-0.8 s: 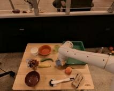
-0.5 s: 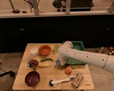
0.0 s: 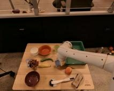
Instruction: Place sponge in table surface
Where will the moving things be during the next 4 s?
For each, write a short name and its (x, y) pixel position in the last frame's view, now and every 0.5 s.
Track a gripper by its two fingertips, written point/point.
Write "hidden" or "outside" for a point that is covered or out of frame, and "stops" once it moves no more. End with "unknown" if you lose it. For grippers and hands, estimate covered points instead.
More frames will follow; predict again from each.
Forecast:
blue sponge: (58, 62) (57, 63) (56, 64) (54, 67) (55, 68) stops
robot's right gripper: (60, 63)/(59, 63) (59, 63)/(59, 63) (58, 65)/(57, 64) (56, 67)/(55, 67) (56, 69)/(55, 68) (56, 69)/(55, 69) (58, 70)/(53, 68) (61, 71)/(51, 65) (61, 72)/(51, 66)

